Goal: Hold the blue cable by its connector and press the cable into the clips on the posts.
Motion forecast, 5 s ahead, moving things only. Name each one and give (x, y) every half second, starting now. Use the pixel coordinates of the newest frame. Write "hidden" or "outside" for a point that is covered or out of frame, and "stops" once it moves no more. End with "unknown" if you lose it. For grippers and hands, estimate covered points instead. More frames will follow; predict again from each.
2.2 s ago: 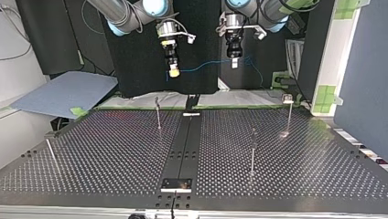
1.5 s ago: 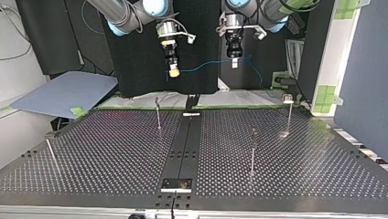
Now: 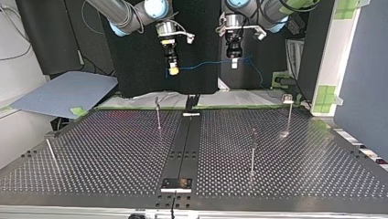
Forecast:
blue cable: (223, 62) (225, 62) (226, 62) (228, 62) (230, 61) (232, 66) (236, 68) (235, 75) (234, 84) (234, 93) (237, 101)
robot's left gripper: (235, 67) (247, 67) (258, 71) (256, 70) (259, 72) (259, 85) (264, 87) (264, 88) (255, 90) (256, 94) (260, 104)
robot's right gripper: (174, 69) (174, 69) (174, 69) (178, 77) (182, 83) (186, 87) (188, 93) (186, 97) (184, 101) (187, 107) (187, 114)

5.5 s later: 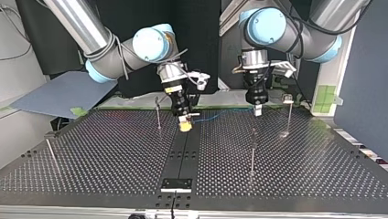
blue cable: (239, 109) (241, 114) (244, 122) (246, 126) (247, 129) (246, 129) (247, 129) (247, 130) (246, 136) stops
robot's left gripper: (258, 114) (262, 121) (268, 128) (271, 134) (276, 139) (272, 144) (279, 152) (275, 159) (277, 157) (276, 159) (282, 160)
robot's right gripper: (187, 123) (191, 129) (195, 132) (196, 136) (196, 139) (193, 141) (194, 146) (192, 151) (178, 157) (177, 157) (180, 155)

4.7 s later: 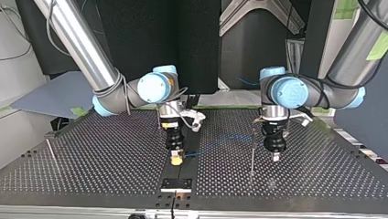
robot's left gripper: (276, 160) (283, 156) (269, 134) (261, 123) (256, 112) (259, 115) (259, 110) (261, 112) (262, 118) (262, 123) (262, 123)
robot's right gripper: (178, 156) (182, 154) (185, 152) (186, 151) stops

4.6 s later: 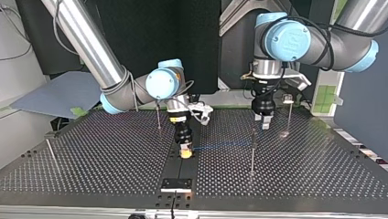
robot's left gripper: (262, 123) (262, 123) (262, 125) (245, 135) (235, 138) (234, 138) (233, 144) (232, 148) (236, 151) stops

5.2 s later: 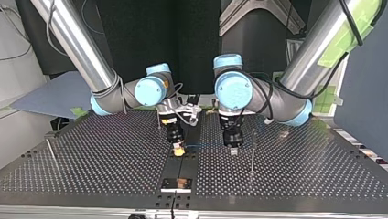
blue cable: (245, 139) (241, 136) (238, 132) (234, 129) (232, 125) (231, 122) (230, 120) (229, 119) (228, 117) (227, 115) (226, 113)
robot's left gripper: (234, 153) (223, 150) (215, 141) (202, 130) (192, 122) (184, 112) (175, 106) (171, 103) (173, 98) (173, 96) (175, 90)
robot's right gripper: (180, 147) (174, 136) (164, 124) (156, 122) (153, 113) (146, 106) (145, 95) (143, 93) (140, 93) (137, 91) (137, 93)

